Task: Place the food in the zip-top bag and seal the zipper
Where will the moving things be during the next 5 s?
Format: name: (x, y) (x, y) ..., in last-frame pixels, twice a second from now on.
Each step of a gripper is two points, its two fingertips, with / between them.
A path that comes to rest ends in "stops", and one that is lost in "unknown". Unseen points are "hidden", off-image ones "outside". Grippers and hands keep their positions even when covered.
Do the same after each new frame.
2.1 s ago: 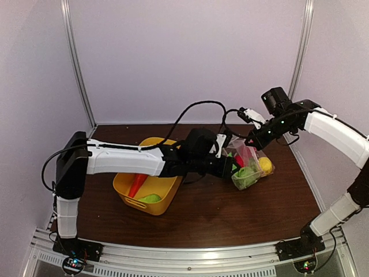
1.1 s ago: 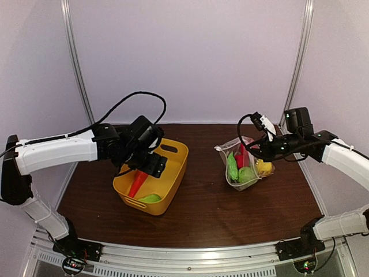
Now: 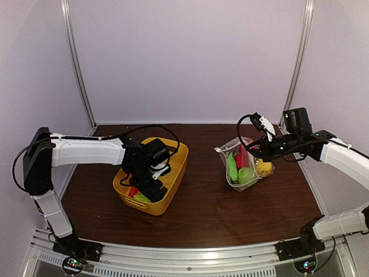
clear zip-top bag: (244, 163) (244, 163) (244, 163) (245, 163) (245, 163) (245, 163) (245, 163) (246, 162) (247, 160) (247, 156) (247, 156)
green toy pear: (144, 199) (145, 198) (153, 183) (160, 181) (168, 179) (172, 178) (172, 178) (173, 175) (175, 160) (209, 138) (223, 142)
red toy apple: (240, 160) (240, 160) (240, 160) (241, 160) (241, 160) (241, 160) (241, 160) (242, 160) (242, 158) (244, 154) (244, 155)
robot's left gripper: (145, 190)/(161, 202) (142, 196)/(155, 207) (153, 175)/(167, 184) (158, 172)/(175, 180) (161, 160)/(177, 171) (166, 165)/(178, 171) (166, 167)/(174, 171) (170, 170)/(175, 172) (163, 151)/(168, 153) (207, 134)/(212, 138) (245, 135)/(250, 137)
robot's right gripper: (247, 148)/(247, 148) (247, 148)/(247, 148) (247, 148)/(247, 148) (248, 147)/(248, 147) (249, 147)/(249, 147) (249, 147)/(249, 147) (249, 147)/(249, 147) (250, 146)/(250, 146) (253, 140)/(253, 140) (257, 135)/(257, 135) (257, 133)/(257, 133)

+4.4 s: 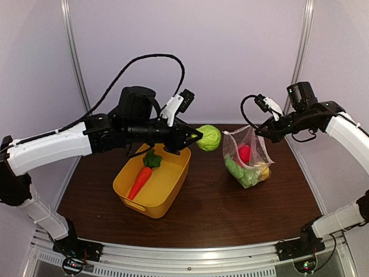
clear zip-top bag: (247, 156) (247, 156) (247, 155) (248, 153) (249, 146) (251, 139) (254, 133) (246, 155) (245, 157) (244, 159) (244, 160)
green toy pear: (208, 138) (221, 141) (235, 145) (246, 149) (251, 148) (256, 148) (261, 140) (258, 152) (256, 153) (253, 155) (253, 155)
bumpy green toy cucumber: (234, 167) (234, 168) (234, 169) (235, 168) (237, 159) (239, 151) (242, 143) (236, 162) (235, 163) (235, 167) (235, 167)
round green toy vegetable: (249, 177) (249, 177) (249, 176) (249, 175) (251, 167) (253, 160) (256, 152) (251, 165) (249, 167) stops
yellow toy lemon: (261, 172) (261, 173) (261, 173) (261, 174) (262, 169) (263, 165) (266, 155) (266, 156) (264, 158) stops
red toy apple: (244, 154) (244, 155) (244, 156) (243, 157) (246, 150) (248, 142) (252, 133) (241, 152) (238, 155) (238, 158) (237, 158)
robot's left gripper: (197, 133)/(201, 136) (246, 136)/(250, 139) (238, 136)/(243, 138) (239, 146)/(245, 148) (232, 128)/(248, 132) (182, 149)/(201, 157) (140, 163)/(159, 172) (143, 165)/(160, 174) (139, 163)/(153, 170) (135, 166)/(149, 175) (141, 167)/(154, 175)
robot's right gripper: (257, 133)/(257, 133) (256, 133)/(256, 133) (257, 130)/(257, 130) (255, 130)/(255, 130) (254, 127)/(254, 127) (257, 124)/(257, 124) (267, 104)/(267, 104) (244, 145)/(244, 145) (243, 140)/(243, 140) (245, 143)/(245, 143) (245, 143)/(245, 143)

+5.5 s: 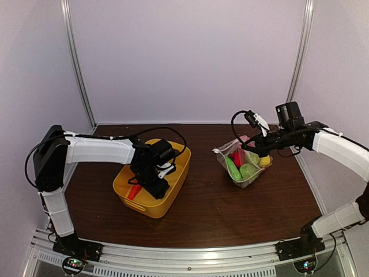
clear zip-top bag: (243, 162) (242, 162) (242, 162) (242, 162) (243, 161) (245, 158) (251, 163) (247, 162) (246, 158) (245, 152) (242, 151)
green toy pear: (252, 158) (252, 158) (251, 159) (251, 159) (252, 157) (253, 154) (247, 163) (246, 163) (251, 162) (250, 157) (251, 158)
toy carrot with green leaves: (143, 175) (143, 175) (144, 175) (145, 176) (147, 169) (157, 148) (208, 120) (232, 105) (237, 107) (237, 118) (238, 143)
bumpy green toy cucumber: (233, 168) (233, 169) (232, 170) (232, 170) (233, 168) (237, 167) (250, 179) (243, 178) (234, 170) (232, 166) (230, 162)
round green toy vegetable: (248, 171) (248, 172) (247, 173) (247, 173) (248, 171) (251, 168) (260, 173) (255, 177) (250, 176) (245, 172) (244, 170)
yellow toy lemon: (263, 161) (263, 161) (263, 162) (263, 162) (263, 161) (263, 161) (258, 174) (256, 177) (258, 177) (253, 173) (255, 174)
red toy apple: (236, 159) (235, 159) (235, 160) (235, 160) (236, 159) (237, 158) (229, 169) (229, 163) (237, 157) (236, 154) (232, 154)
red toy pepper: (243, 149) (242, 150) (242, 150) (242, 150) (242, 149) (242, 151) (239, 183) (230, 180) (232, 176) (229, 172) (228, 170)
robot's left gripper: (152, 188)/(163, 197) (143, 182)/(155, 192) (139, 170)/(151, 178) (145, 169)/(155, 175) (147, 170)/(154, 175) (157, 133)/(166, 138) (207, 117)/(215, 124) (233, 100)/(240, 106) (235, 100)/(244, 105) (236, 116)/(247, 120) (232, 98)/(258, 110)
robot's right gripper: (242, 147)/(242, 147) (242, 148)/(242, 148) (242, 148)/(242, 148) (242, 148)/(242, 148) (242, 148)/(242, 148) (250, 132)/(250, 132) (259, 127)/(259, 127) (257, 128)/(257, 128) (255, 123)/(255, 123) (253, 119)/(253, 119) (252, 115)/(252, 115)

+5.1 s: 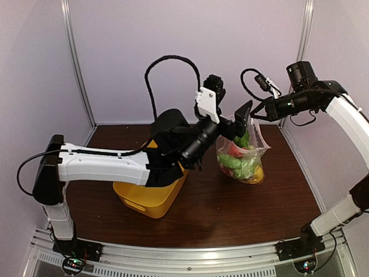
clear zip-top bag: (242, 151) (241, 148) (241, 148) (240, 149) (239, 146) (240, 142) (239, 148) (238, 146) (243, 153) (242, 158) (242, 159)
green toy pear: (251, 158) (249, 157) (249, 155) (249, 156) (249, 156) (249, 150) (248, 156) (247, 159) (254, 157) (255, 160) (256, 161)
toy carrot with green leaves: (238, 147) (235, 148) (234, 147) (239, 143) (245, 132) (243, 135) (239, 144) (239, 138) (239, 150) (236, 153) (235, 153)
bumpy green toy cucumber: (229, 161) (229, 162) (230, 163) (231, 161) (232, 152) (229, 148) (230, 161) (232, 159) (236, 170) (232, 173) (231, 173)
round green toy vegetable: (244, 170) (241, 169) (241, 168) (243, 168) (243, 163) (239, 161) (242, 167) (242, 168) (250, 174) (247, 177) (246, 177)
yellow toy lemon: (255, 174) (252, 172) (253, 171) (251, 174) (247, 174) (249, 165) (247, 168) (247, 175) (259, 174) (259, 178) (258, 179)
red toy apple: (231, 154) (229, 154) (229, 155) (227, 159) (225, 159) (230, 152) (224, 159) (223, 161) (234, 162) (242, 156) (242, 157)
red toy pepper: (228, 170) (226, 169) (228, 168) (228, 169) (227, 164) (229, 158) (225, 164) (224, 168) (231, 174) hidden hidden
robot's left gripper: (225, 92)/(252, 103) (220, 135)/(231, 135) (229, 144)/(236, 143) (231, 151)/(232, 151) (235, 119)/(236, 118) (229, 132)/(230, 131) (237, 139)/(237, 139) (229, 134)/(229, 134) (229, 144)/(239, 146) (231, 144)/(245, 146) (226, 153)/(235, 155)
robot's right gripper: (252, 116)/(252, 116) (250, 118)/(250, 118) (247, 120)/(247, 120) (250, 122)/(250, 122) (264, 106)/(264, 106) (251, 123)/(251, 123) (248, 120)/(248, 120) (255, 114)/(255, 114) (248, 128)/(248, 128) (243, 131)/(243, 131) (243, 133)/(243, 133)

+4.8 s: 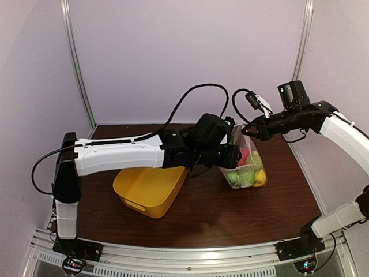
clear zip-top bag: (242, 159) (241, 160) (242, 161) (239, 166) (238, 171) (238, 183) (237, 187) (235, 186) stops
green toy pear: (255, 160) (256, 163) (258, 165) (255, 172) (250, 178) (236, 183) (232, 186) (242, 194) stops
toy carrot with green leaves: (235, 153) (234, 153) (234, 152) (233, 154) (233, 161) (238, 178) (239, 184) (235, 183) (234, 182) stops
bumpy green toy cucumber: (232, 174) (230, 170) (230, 168) (227, 170) (227, 180) (235, 198) (236, 203) (232, 202) stops
round green toy vegetable: (246, 177) (245, 177) (245, 178) (241, 183) (240, 189) (246, 196) (247, 199) (244, 202) stops
yellow toy lemon: (258, 178) (258, 180) (260, 182) (254, 190) (250, 198) (243, 205) (239, 207) (239, 205) stops
red toy apple: (242, 156) (243, 157) (244, 159) (240, 165) (232, 174) (218, 191) (211, 197) (211, 192) stops
red toy pepper: hidden (249, 154) (250, 155) hidden hidden (225, 217) (223, 215) (220, 211) stops
robot's left gripper: (227, 154)/(240, 156) (231, 150)/(234, 150) (235, 145)/(236, 145) (236, 147)/(246, 150) (202, 121)/(217, 130) (192, 159)/(203, 177) (226, 177)/(231, 192) (220, 167)/(226, 179) (213, 156)/(217, 165) (218, 164)/(220, 169) (218, 165)/(218, 166)
robot's right gripper: (243, 132)/(243, 132) (242, 134)/(242, 134) (241, 135)/(241, 135) (242, 135)/(242, 135) (244, 137)/(244, 137) (254, 146)/(254, 146) (248, 148)/(248, 148) stops

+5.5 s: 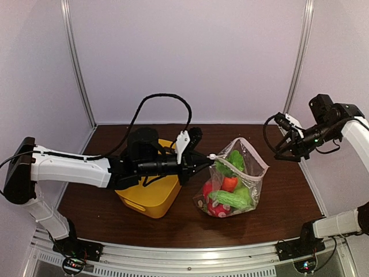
clear zip-top bag: (232, 181) (232, 181) (232, 178) (234, 173) (236, 168) (238, 170) (240, 172) (241, 174) stops
green toy pear: (241, 192) (241, 191) (241, 189) (241, 182) (241, 176) (242, 177) (243, 178) stops
toy carrot with green leaves: (231, 178) (230, 177) (230, 175) (231, 169) (232, 164) (234, 166) (234, 168) (234, 170) stops
bumpy green toy cucumber: (229, 198) (229, 198) (229, 195) (231, 188) (233, 181) (236, 183) (236, 185) (236, 187) stops
round green toy vegetable: (242, 200) (242, 199) (242, 197) (246, 190) (250, 184) (251, 185) (251, 186) stops
yellow toy lemon: (237, 202) (237, 202) (238, 200) (240, 195) (242, 191) (244, 193) (244, 195) stops
red toy apple: (210, 189) (210, 189) (211, 188) (213, 186) (216, 184) (217, 186) stops
red toy pepper: (218, 208) (218, 208) (219, 206) (223, 202) (228, 198) (230, 198) (230, 200) stops
robot's left gripper: (213, 161)/(213, 162) (213, 161)/(213, 161) (211, 159)/(211, 160) (211, 158)/(211, 159) (204, 152)/(204, 152) (203, 152)/(203, 152) (212, 158)/(212, 158) (216, 159)/(216, 159) stops
robot's right gripper: (275, 157)/(276, 149) (273, 178)/(271, 168) (266, 175)/(263, 168) (263, 170)/(262, 169) (277, 144)/(277, 144) (280, 145)/(280, 145) (281, 136)/(281, 123) (232, 152)/(229, 139) (216, 155)/(215, 144) (216, 155)/(215, 149) (217, 152)/(217, 151)

